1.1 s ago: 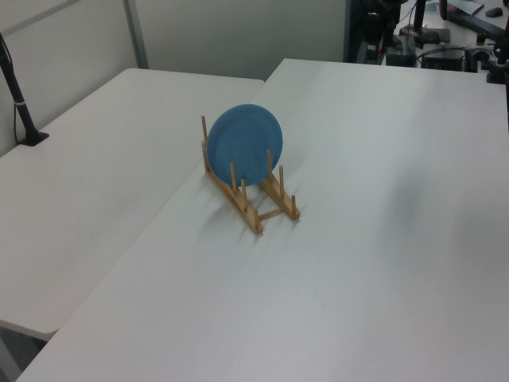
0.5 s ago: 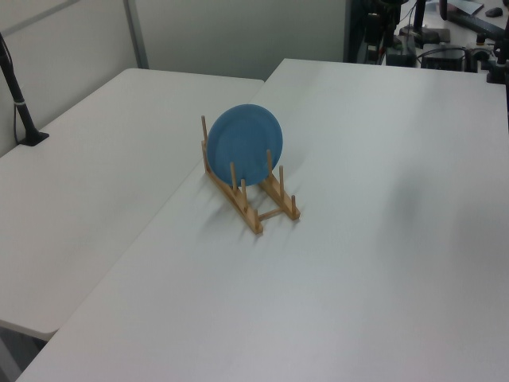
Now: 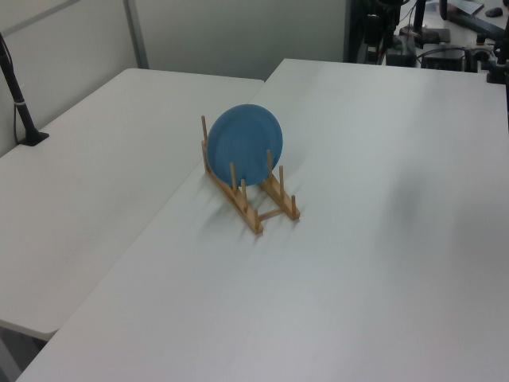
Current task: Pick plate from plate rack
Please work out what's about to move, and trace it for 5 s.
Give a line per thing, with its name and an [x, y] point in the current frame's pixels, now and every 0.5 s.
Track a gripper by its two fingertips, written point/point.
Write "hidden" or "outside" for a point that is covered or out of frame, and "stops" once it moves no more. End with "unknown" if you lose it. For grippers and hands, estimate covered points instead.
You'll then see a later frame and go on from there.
gripper: [386, 48]/[372, 61] [386, 48]/[372, 61] [387, 47]/[373, 60] [377, 55]/[363, 69] [328, 45]/[317, 59] [277, 52]/[271, 76] [265, 72]/[261, 92] [262, 85]/[258, 106] [259, 100]/[258, 119] [258, 105]/[257, 111] [257, 104]/[256, 108]

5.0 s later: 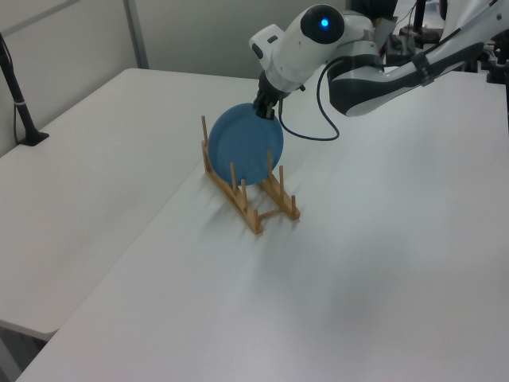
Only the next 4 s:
blue plate: [246, 144] [245, 135] [240, 102] [251, 78] [294, 94] [347, 122] [362, 151] [362, 158] [362, 158]
gripper: [257, 104]/[256, 108] [256, 95]/[255, 98] [256, 63]/[256, 66] [269, 38]/[268, 40] [316, 71]/[315, 72] [362, 100]/[362, 101] [368, 132]/[367, 133] [368, 137]/[367, 140] [360, 107]/[351, 118]

